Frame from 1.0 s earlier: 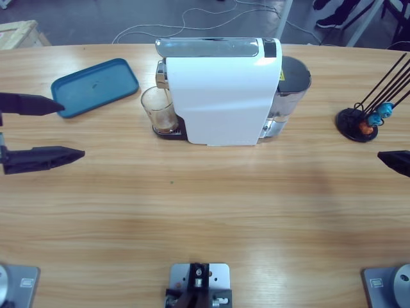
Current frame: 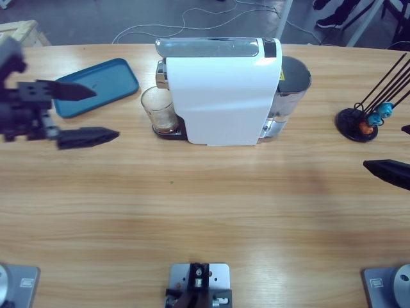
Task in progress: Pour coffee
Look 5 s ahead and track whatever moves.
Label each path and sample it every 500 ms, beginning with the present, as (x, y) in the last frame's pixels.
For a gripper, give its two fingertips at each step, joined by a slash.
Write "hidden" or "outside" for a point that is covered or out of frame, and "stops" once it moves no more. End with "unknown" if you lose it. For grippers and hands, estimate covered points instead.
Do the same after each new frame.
clear glass cup: (161, 110) (161, 110) (161, 110) (161, 110) (161, 110) (161, 110) (151, 102) (104, 67) (72, 62) (84, 74) (85, 75)
left gripper: (97, 94)/(120, 133) (133, 71)/(150, 106) (147, 76)/(161, 110) (154, 77)/(167, 109) (154, 79)/(168, 111) (156, 83)/(170, 113) (146, 79)/(161, 104) (92, 43)/(112, 64) (57, 46)/(80, 56) (72, 60)/(93, 68) (58, 54)/(87, 65)
right gripper: (401, 128)/(363, 163) (399, 130)/(362, 165) (389, 136)/(353, 172) (386, 137)/(350, 173) (384, 137)/(349, 173) (382, 139)/(346, 174) stops

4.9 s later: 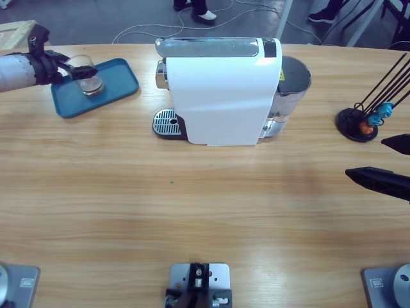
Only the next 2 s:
left gripper: (72, 59)/(99, 70) (3, 33)/(39, 43) (1, 132)/(23, 155) (1, 144)/(17, 167) (0, 157)/(12, 179)
right gripper: (381, 142)/(345, 171) (382, 141)/(346, 170) (408, 134)/(369, 164) (409, 138)/(379, 168) (409, 142)/(389, 172)

